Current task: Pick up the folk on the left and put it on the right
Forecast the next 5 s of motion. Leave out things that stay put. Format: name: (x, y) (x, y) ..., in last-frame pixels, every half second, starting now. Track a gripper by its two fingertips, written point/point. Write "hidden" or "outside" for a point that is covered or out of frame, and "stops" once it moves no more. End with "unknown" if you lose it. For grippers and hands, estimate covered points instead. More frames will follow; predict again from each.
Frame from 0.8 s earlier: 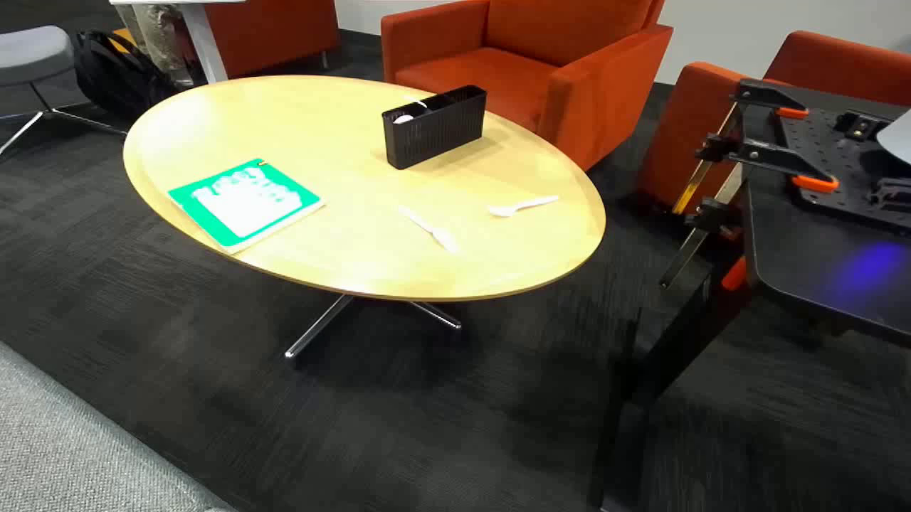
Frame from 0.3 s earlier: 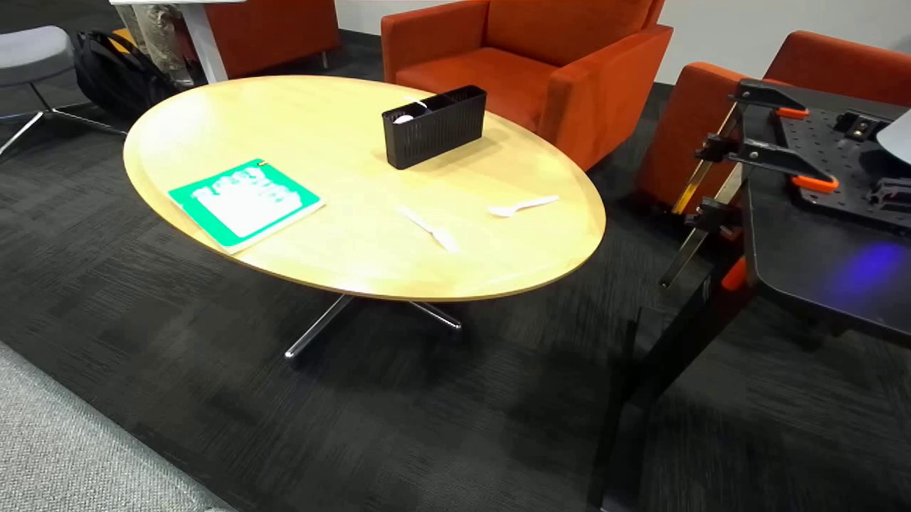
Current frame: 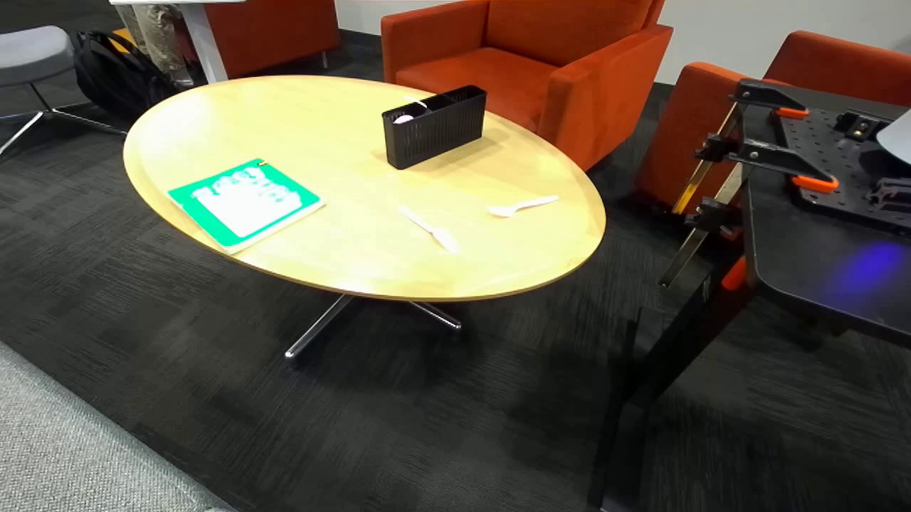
gripper: outside outside outside outside outside (526, 95)/(487, 114) (472, 152)/(426, 168) (451, 180)/(407, 198) (446, 194)/(405, 212) (449, 205)/(410, 223) (450, 220)/(420, 234)

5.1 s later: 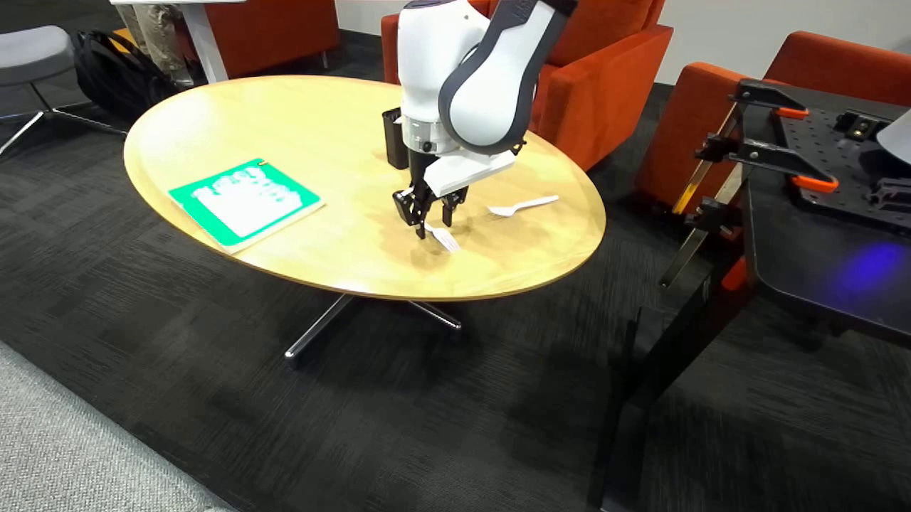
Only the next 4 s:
white plastic fork: (430, 229) (431, 228) (430, 209) (459, 191) (489, 173) (517, 157) (517, 162) (518, 166) (518, 171)
gripper: (446, 222)/(422, 234) (432, 227)/(427, 229) (431, 207)/(426, 208) (485, 158)/(480, 158) (512, 147)/(507, 146) (521, 160)/(516, 159) (526, 164)/(511, 160) (547, 137)/(509, 124) (595, 98)/(549, 84)

